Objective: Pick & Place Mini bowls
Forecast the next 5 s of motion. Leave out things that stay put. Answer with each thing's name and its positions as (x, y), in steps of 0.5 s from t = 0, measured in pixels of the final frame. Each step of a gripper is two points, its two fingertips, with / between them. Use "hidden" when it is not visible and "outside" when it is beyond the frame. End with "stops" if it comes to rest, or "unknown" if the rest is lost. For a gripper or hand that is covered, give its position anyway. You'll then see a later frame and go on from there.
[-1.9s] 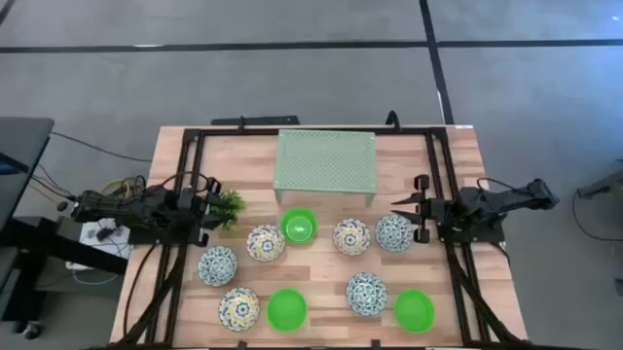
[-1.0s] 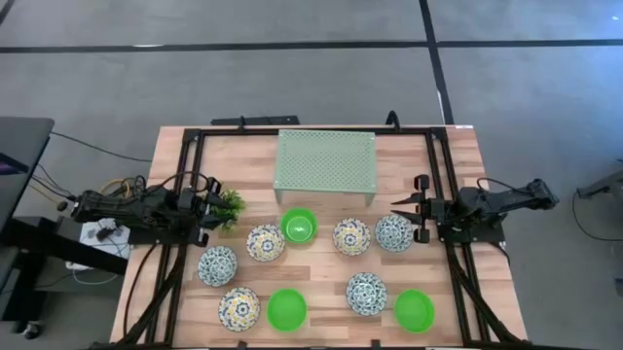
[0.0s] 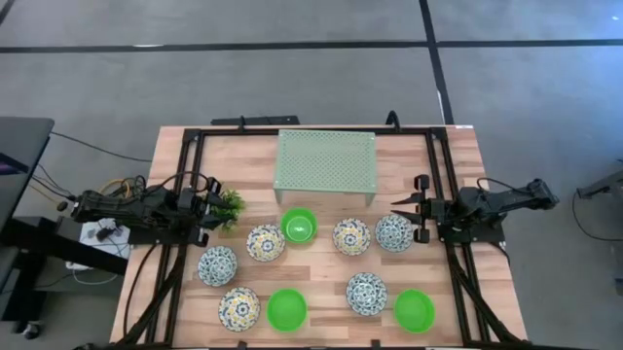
robot's left gripper: (237, 209)/(235, 217) (237, 209)/(235, 217) (237, 209)/(235, 217) (237, 209)/(235, 217) (237, 209)/(235, 217) (237, 209)/(235, 217) (237, 209)/(235, 217) (237, 209)/(235, 217) (236, 207)/(234, 215) (240, 198)/(239, 206) (269, 207)/(268, 215)
robot's right gripper: (391, 210)/(391, 204) (391, 210)/(391, 204) (391, 210)/(391, 204) (391, 210)/(391, 204) (391, 210)/(391, 204) (391, 210)/(391, 204) (391, 210)/(391, 204) (391, 210)/(391, 204) (400, 203)/(399, 198) (398, 207)/(397, 201) (377, 214)/(375, 208)

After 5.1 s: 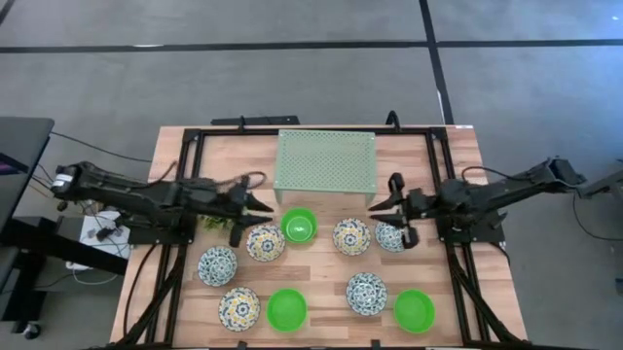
yellow and blue patterned bowl: (265, 242) (265, 242) (265, 242) (263, 243) (263, 239) (271, 208) (280, 171) (284, 162) (288, 154) (289, 150) (289, 147)
robot's left gripper: (274, 213)/(274, 220) (271, 224)/(271, 231) (265, 218)/(266, 224) (258, 224)/(259, 230) (259, 225)/(259, 226) (269, 190)/(269, 190) (270, 146)/(270, 147) (273, 144)/(274, 144) (274, 145)/(276, 146) (272, 143)/(276, 145) (270, 140)/(277, 145)
robot's right gripper: (368, 217)/(366, 211) (341, 226)/(340, 220) (337, 224)/(336, 218) (337, 225)/(336, 219) (337, 225)/(336, 219) (337, 224)/(336, 219) (336, 222)/(336, 216) (335, 214)/(335, 209) stops

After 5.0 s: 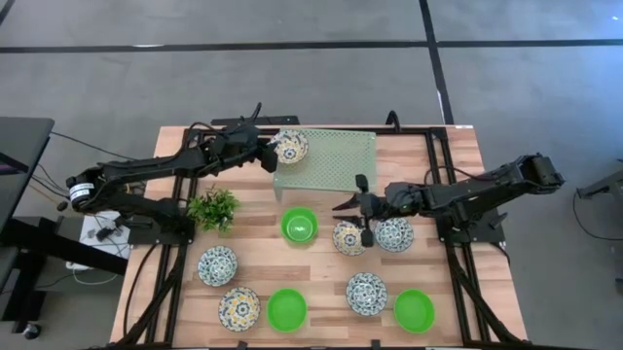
green plastic bowl: (299, 226) (299, 226) (299, 226) (299, 225) (301, 222) (304, 220) (310, 211) (324, 165) (331, 150) (330, 150) (326, 154)
robot's left gripper: (270, 140)/(277, 145) (269, 146)/(275, 153) (273, 191)/(274, 200) stops
robot's right gripper: (332, 218)/(331, 211) (321, 232)/(320, 217) (311, 246)/(309, 233) (301, 250)/(299, 239) (303, 241)/(302, 234) (305, 243)/(305, 242) (315, 226)/(315, 226) (323, 184)/(323, 184) (326, 169)/(326, 168) (325, 166)/(325, 166) (322, 170)/(322, 170)

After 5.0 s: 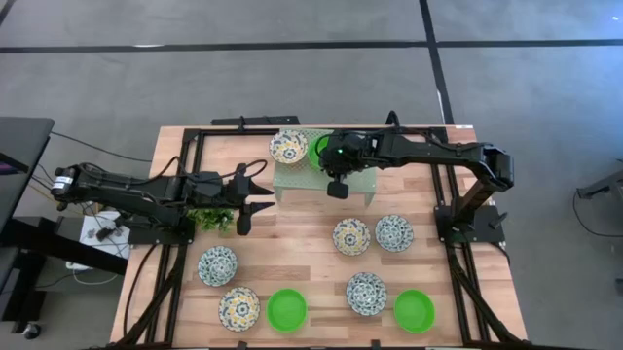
blue and white patterned bowl: (394, 233) (394, 233) (394, 233) (394, 233) (394, 233) (394, 233) (394, 233) (394, 232) (394, 230) (384, 227) (373, 223)
robot's right gripper: (322, 170)/(322, 170) (323, 171)/(323, 168) (321, 171)/(322, 164) (332, 196)/(332, 188) (357, 221)/(358, 213) (367, 231)/(369, 223) (385, 246)/(388, 240) (384, 253)/(386, 247) (382, 247)/(384, 241) (386, 246)/(387, 244) (374, 250)/(374, 249)

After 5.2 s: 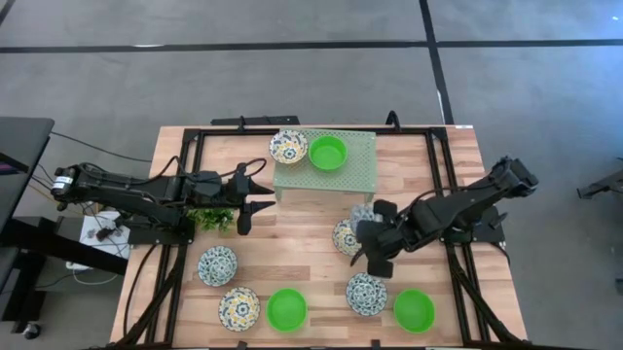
blue and white patterned bowl: (369, 222) (367, 180) (368, 157) stops
robot's left gripper: (274, 193)/(275, 202) (275, 193)/(276, 202) (275, 192)/(276, 202) (275, 192)/(276, 201) (275, 192)/(276, 201) (275, 192)/(276, 201) (275, 192)/(276, 201) (275, 206)/(274, 215) (275, 224)/(273, 234) (260, 281)/(256, 289) (248, 286)/(245, 292)
robot's right gripper: (366, 240)/(366, 240) (364, 195)/(364, 194) (365, 175)/(365, 174) (361, 172)/(361, 171) (361, 175)/(362, 172) (361, 173)/(362, 167) (354, 176)/(356, 167) (349, 233)/(348, 224) (365, 255)/(364, 248) (354, 258)/(351, 251) (355, 258)/(352, 251)

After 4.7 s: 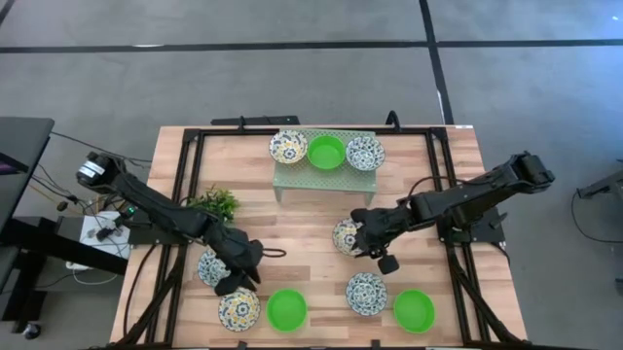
yellow and blue patterned bowl: (238, 309) (238, 311) (238, 312) (243, 309) (263, 270) (281, 202) (285, 146) (275, 137) (282, 143) stops
robot's left gripper: (259, 284)/(255, 291) (247, 286)/(244, 292) (246, 289)/(244, 296) (249, 289)/(249, 289) (267, 250)/(267, 250) (268, 183)/(268, 183) (270, 136)/(270, 136) (261, 129)/(261, 129) (268, 135)/(268, 135) stops
robot's right gripper: (355, 257)/(352, 251) (355, 258)/(352, 252) (355, 258)/(352, 252) (355, 258)/(352, 252) (356, 258)/(353, 252) (355, 258)/(352, 251) (353, 254)/(350, 247) (350, 244)/(348, 238) (349, 236)/(347, 230) (348, 230)/(346, 224) (348, 229)/(346, 223)

